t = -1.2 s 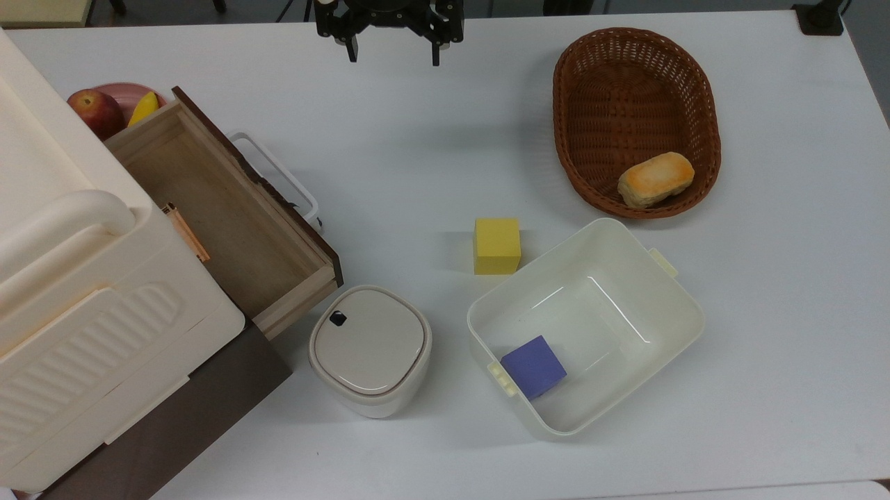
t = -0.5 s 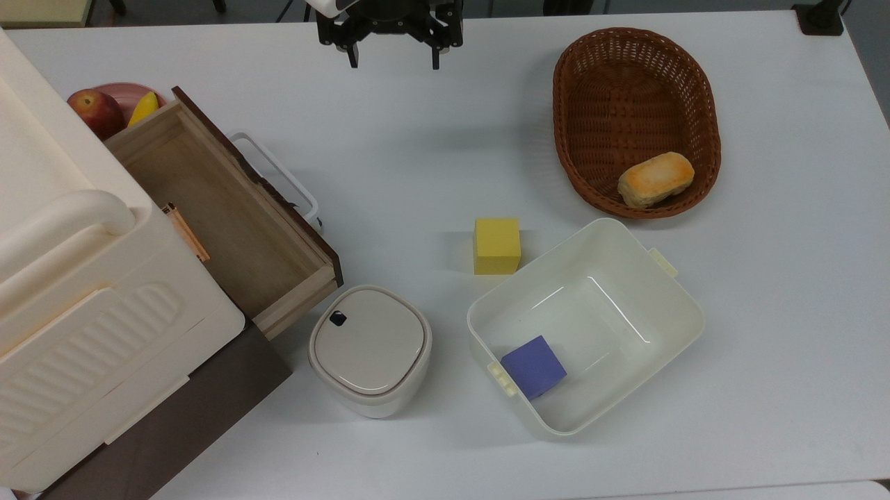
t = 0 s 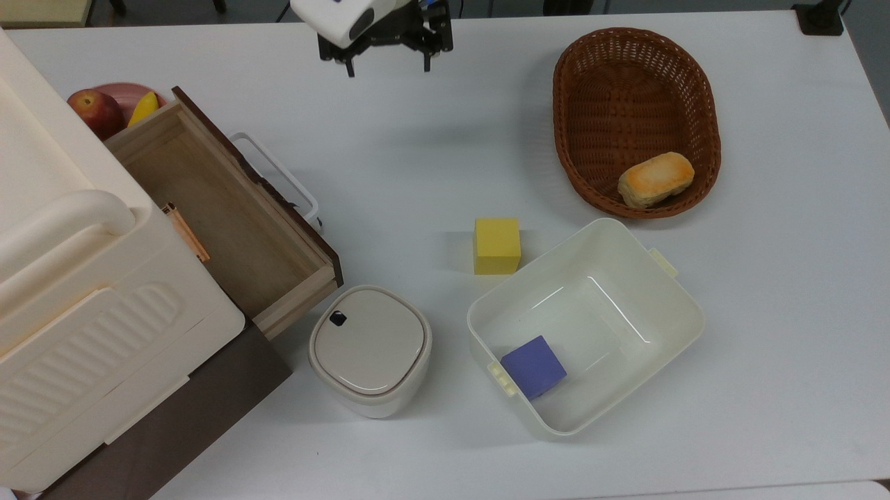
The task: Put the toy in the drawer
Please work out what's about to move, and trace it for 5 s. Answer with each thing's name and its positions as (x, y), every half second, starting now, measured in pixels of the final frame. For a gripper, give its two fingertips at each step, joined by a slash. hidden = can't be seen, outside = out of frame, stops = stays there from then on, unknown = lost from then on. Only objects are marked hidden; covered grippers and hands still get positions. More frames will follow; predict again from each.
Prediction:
panda toy: (298, 225) (298, 225) (298, 225) (298, 225) (298, 225) (298, 225) (297, 225) (298, 221) (316, 216) (325, 218) (325, 219)
gripper: (354, 71)/(423, 66) (311, 132)/(375, 132) (291, 170)/(350, 175) (283, 181)/(341, 186) (261, 185)/(319, 189) (265, 194)/(319, 196) (265, 216)/(317, 217) (275, 223)/(313, 223) (300, 220)/(331, 218) (326, 200)/(348, 199) (329, 192)/(354, 191)

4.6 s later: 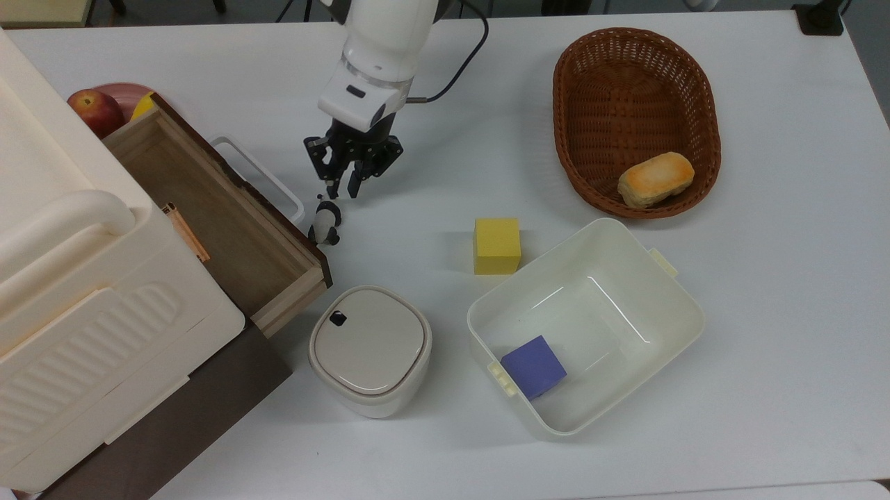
panda toy: (325, 219) (325, 219) (325, 219) (325, 219) (330, 214) (360, 161) (315, 103) (198, 142) (182, 179) (204, 203) (212, 208)
gripper: (332, 195)/(352, 194) (320, 190)/(356, 190) (302, 184)/(353, 191) (305, 207)/(348, 215) (317, 213)/(342, 218) (356, 164)/(383, 167) (314, 73)/(347, 75) (182, 130)/(214, 136) (173, 173)/(203, 179) (194, 202)/(223, 207) (172, 169)/(245, 179)

